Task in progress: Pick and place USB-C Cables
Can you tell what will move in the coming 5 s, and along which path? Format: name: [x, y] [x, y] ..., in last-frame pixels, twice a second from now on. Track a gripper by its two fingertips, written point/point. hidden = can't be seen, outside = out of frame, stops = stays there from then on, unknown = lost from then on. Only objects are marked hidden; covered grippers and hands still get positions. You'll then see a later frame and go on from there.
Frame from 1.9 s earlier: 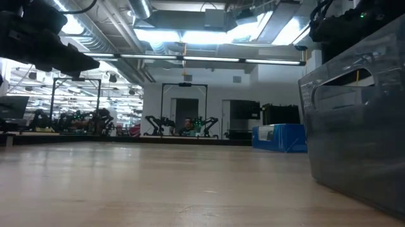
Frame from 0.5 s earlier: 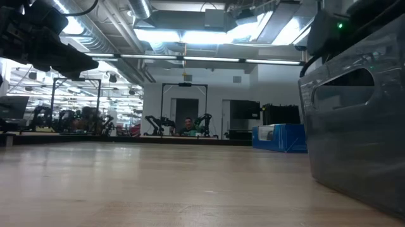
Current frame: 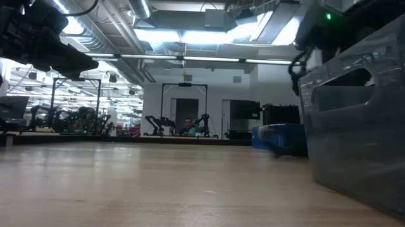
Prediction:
coiled black USB-C cable: [296, 141] [266, 141] [270, 142] [268, 141] [266, 141] [256, 88] [309, 37] [351, 9] hidden hidden hidden
robot's right gripper: [317, 148]/[322, 152] [281, 118]/[280, 124] [286, 134]/[281, 134] [290, 158]/[285, 155] [287, 160]/[286, 159] [259, 105]/[260, 107] outside outside outside outside outside

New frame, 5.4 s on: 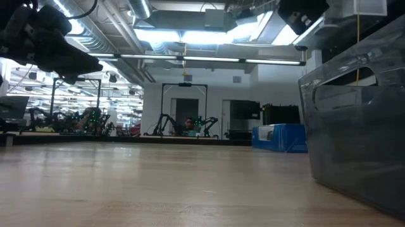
robot's left gripper: [102, 67]/[99, 63] [102, 67]/[99, 63] [102, 67]/[99, 63] [102, 67]/[98, 63] [102, 67]/[98, 63] [102, 67]/[99, 63] [103, 56]/[99, 53] [97, 51]/[90, 49] stops
robot's right gripper: outside/[286, 6] [296, 11]/[283, 26] [338, 76]/[326, 86] [344, 59]/[332, 68] [346, 43]/[333, 52] stops

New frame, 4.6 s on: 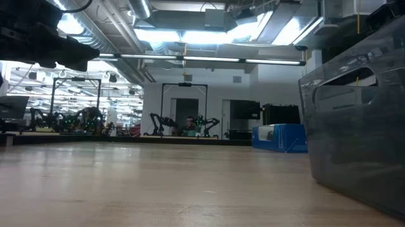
robot's right gripper: [346, 43]/[333, 52] [346, 43]/[333, 52] [346, 43]/[333, 52] [346, 43]/[333, 52] [346, 43]/[333, 52] [346, 43]/[333, 52] [346, 43]/[333, 52] [346, 43]/[333, 52] [346, 43]/[333, 52] [341, 45]/[329, 54] [335, 49]/[325, 57]

